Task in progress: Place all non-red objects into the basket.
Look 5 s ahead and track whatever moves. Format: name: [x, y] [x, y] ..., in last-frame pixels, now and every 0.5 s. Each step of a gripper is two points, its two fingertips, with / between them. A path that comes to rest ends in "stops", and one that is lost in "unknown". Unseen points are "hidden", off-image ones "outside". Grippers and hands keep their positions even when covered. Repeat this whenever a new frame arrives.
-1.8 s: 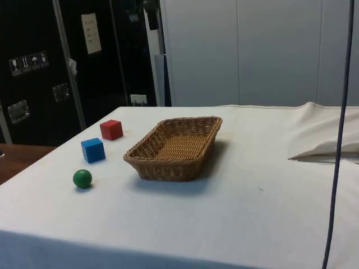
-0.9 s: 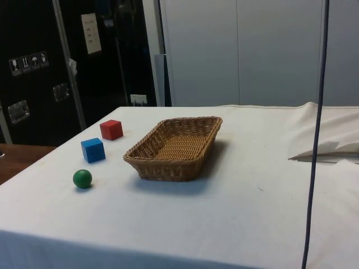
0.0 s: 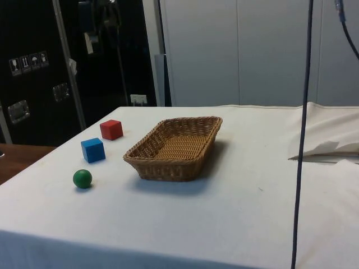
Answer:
black two-finger gripper: [97, 55]/[121, 46] [93, 71]/[117, 60] [88, 88]/[112, 77] [84, 105]/[109, 93] [83, 116]/[109, 104] [83, 126]/[110, 114] [82, 136]/[109, 124] [77, 144]/[106, 132] [75, 151]/[105, 139] [74, 155]/[104, 143] [78, 156]/[100, 145]

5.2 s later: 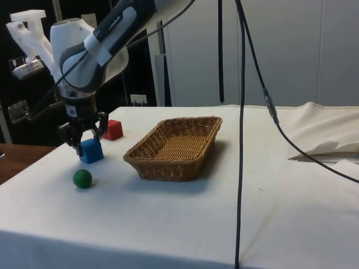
blue cube: [91, 151] [90, 141] [94, 123] [97, 106] [100, 88] [102, 78] [109, 75] [123, 76] [138, 83] [154, 92] [169, 101]
black two-finger gripper: [80, 155]/[98, 146] [80, 145]/[98, 136] [84, 128]/[101, 119] [87, 110]/[105, 102] [89, 92]/[107, 84] [92, 82]/[109, 74] [100, 80]/[116, 72] [113, 81]/[129, 73] [129, 87]/[144, 79] [145, 97]/[159, 88] [161, 106]/[173, 96]

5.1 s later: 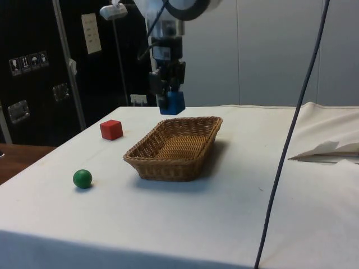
blue cube: [172, 103] [182, 116] [185, 126] [184, 137] [181, 137] stops
black two-finger gripper: [164, 108]/[176, 98] [176, 120]/[187, 110] [178, 131]/[189, 120] [178, 136]/[190, 124] [176, 137]/[192, 122] [163, 121]/[180, 108] [150, 107]/[167, 96] [132, 107]/[151, 95] [114, 110]/[134, 98] [96, 118]/[117, 104] [81, 129]/[103, 114]

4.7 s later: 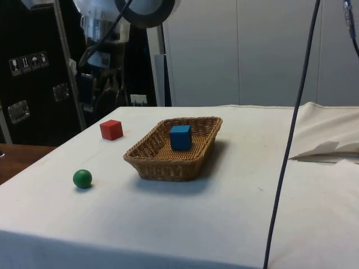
green ball: [82, 179] [82, 179] [82, 179] [82, 179] [82, 179] [82, 179] [82, 179] [85, 178] [84, 154] [97, 141] [110, 128]
black two-finger gripper: [90, 122]/[111, 108] [76, 133]/[98, 118] [72, 145]/[94, 129] [69, 157]/[90, 141] [69, 170]/[91, 153] [72, 182]/[93, 164] [76, 187]/[92, 173] [79, 187]/[89, 177] [78, 164]/[89, 154] [91, 151]/[101, 140] [105, 137]/[114, 127]

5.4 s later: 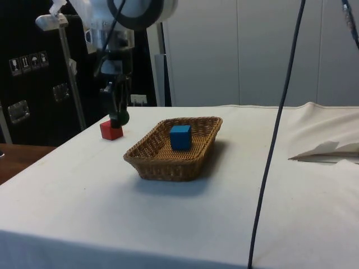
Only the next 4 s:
green ball: [120, 117] [140, 115] [152, 121] [158, 133] [158, 149] [157, 156] [156, 156] [154, 156] [153, 157]
black two-finger gripper: [116, 127]/[124, 117] [136, 125]/[143, 115] [149, 131]/[156, 121] [156, 142]/[161, 132] [154, 150]/[161, 138] [153, 146]/[160, 132] [151, 132]/[159, 118] [151, 114]/[160, 103] [149, 102]/[160, 91]

